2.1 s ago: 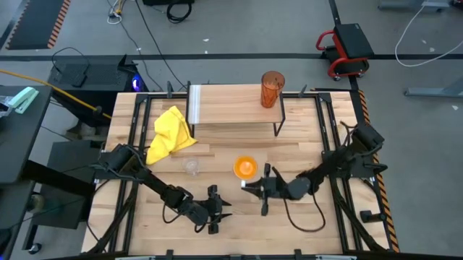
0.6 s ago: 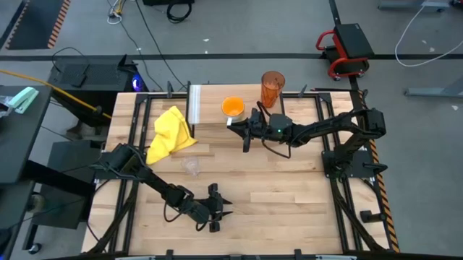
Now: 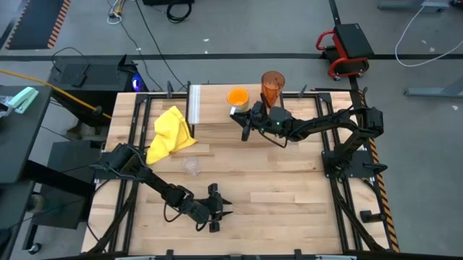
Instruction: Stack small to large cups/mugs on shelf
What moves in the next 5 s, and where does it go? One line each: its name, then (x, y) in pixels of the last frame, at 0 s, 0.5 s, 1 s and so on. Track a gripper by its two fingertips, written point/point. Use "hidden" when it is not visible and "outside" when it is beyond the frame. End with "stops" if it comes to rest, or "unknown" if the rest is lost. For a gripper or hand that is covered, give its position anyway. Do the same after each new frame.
robot's left gripper: (232, 204)/(233, 212) (232, 204)/(233, 212) (232, 204)/(233, 212) (232, 204)/(233, 212) (232, 204)/(233, 212) (232, 204)/(233, 212) (232, 204)/(233, 212) (233, 200)/(234, 207) (234, 197)/(236, 204) (235, 193)/(237, 199) (239, 171)/(241, 177)
robot's right gripper: (231, 115)/(231, 114) (231, 114)/(232, 113) (231, 114)/(232, 112) (230, 115)/(232, 112) (231, 117)/(233, 113) (232, 120)/(235, 117) (240, 130)/(242, 126) (264, 152)/(266, 148) (264, 152)/(267, 148) (258, 130)/(260, 128) (252, 125)/(252, 125)

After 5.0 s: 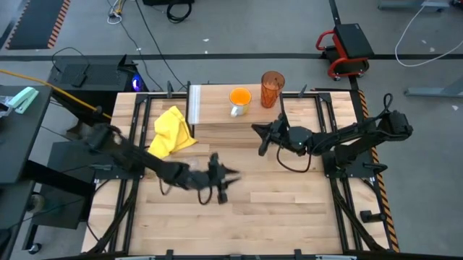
robot's left gripper: (239, 171)/(241, 177) (224, 124)/(226, 126) (223, 112)/(224, 113) (227, 111)/(228, 112) (230, 112)/(231, 113) (231, 115)/(232, 117) (230, 118)/(231, 120) (230, 129)/(231, 131) (227, 132)/(228, 134) stops
robot's right gripper: (252, 125)/(252, 125) (253, 117)/(253, 116) (251, 108)/(251, 108) (247, 108)/(247, 108) (241, 106)/(241, 106) (241, 114)/(241, 114) (267, 111)/(267, 111) (290, 81)/(290, 81) (284, 62)/(284, 62) (278, 55)/(278, 55) (276, 62)/(276, 62)

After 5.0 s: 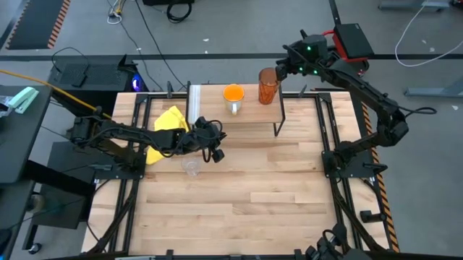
robot's left gripper: (225, 133)/(226, 135) (225, 133)/(226, 134) (225, 133)/(226, 134) (225, 133)/(226, 134) (226, 136)/(226, 137) (226, 152)/(226, 153) (221, 171)/(221, 171) (204, 186)/(204, 186) (184, 184)/(184, 185) (174, 170)/(175, 171) (177, 168)/(178, 168)
robot's right gripper: (276, 62)/(276, 62) (276, 70)/(276, 70) (275, 71)/(275, 71) (286, 63)/(286, 63) (305, 76)/(306, 76) (300, 119)/(301, 118) (277, 161)/(277, 160) (265, 173)/(265, 172) (259, 177)/(259, 177) (255, 175)/(255, 175) (249, 178)/(249, 178)

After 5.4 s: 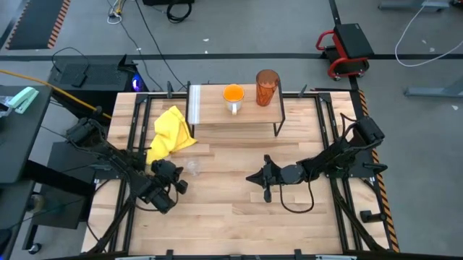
small clear cup: (193, 166) (201, 165) (209, 163) stops
robot's left gripper: (183, 168)/(183, 169) (192, 165)/(192, 165) (200, 161)/(201, 162) (200, 162)/(200, 162) (198, 168)/(198, 168) (197, 168)/(197, 168) (197, 167)/(198, 168) (200, 174)/(200, 175) (206, 178)/(208, 181) (210, 175)/(212, 178) (211, 171)/(214, 174)
robot's right gripper: (246, 179)/(246, 178) (245, 179)/(245, 178) (245, 179)/(245, 178) (245, 179)/(245, 178) (246, 179)/(246, 179) (255, 188)/(255, 188) (234, 190)/(234, 189) (228, 182)/(228, 181) (222, 173)/(222, 172) (220, 167)/(220, 167) (220, 168)/(220, 168)

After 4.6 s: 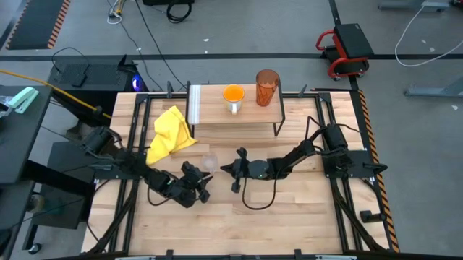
small clear cup: (209, 162) (209, 161) (209, 161) (208, 161) (208, 162) (210, 164) (205, 152) (202, 132) (202, 116) (201, 105) (205, 100)
robot's left gripper: (211, 174)/(213, 177) (212, 171)/(214, 174) (214, 172)/(216, 175) (215, 171)/(216, 172) (215, 172)/(215, 173) (218, 175)/(218, 176) (210, 163)/(211, 163) (208, 144)/(208, 144) (208, 125)/(208, 126) (204, 114)/(204, 115) (208, 112)/(208, 112)
robot's right gripper: (220, 168)/(220, 167) (220, 168)/(220, 168) (220, 168)/(220, 168) (220, 168)/(220, 168) (221, 171)/(221, 171) (227, 183)/(227, 183) (239, 190)/(240, 190) (242, 190)/(242, 189) (243, 185)/(243, 185) (244, 175)/(244, 174) (243, 173)/(243, 173)

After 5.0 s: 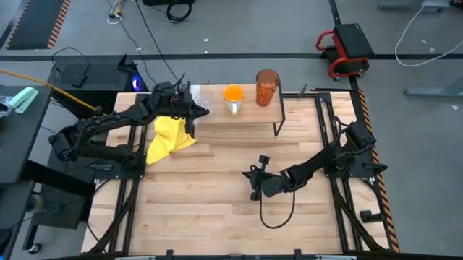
robot's left gripper: (208, 112)/(208, 112) (209, 111)/(209, 112) (208, 111)/(209, 114) (208, 110)/(209, 114) (206, 110)/(207, 114) (197, 119)/(198, 124) (197, 129)/(198, 133) (195, 137)/(195, 141) (194, 138)/(195, 142) (183, 132)/(183, 137) (170, 128)/(169, 134)
robot's right gripper: (243, 173)/(243, 173) (242, 174)/(243, 174) (242, 174)/(243, 174) (243, 174)/(243, 174) (243, 174)/(243, 174) (243, 174)/(243, 174) (254, 181)/(254, 181) (266, 178)/(266, 177) (278, 171)/(278, 170) (294, 159)/(294, 158) (315, 140)/(315, 139)

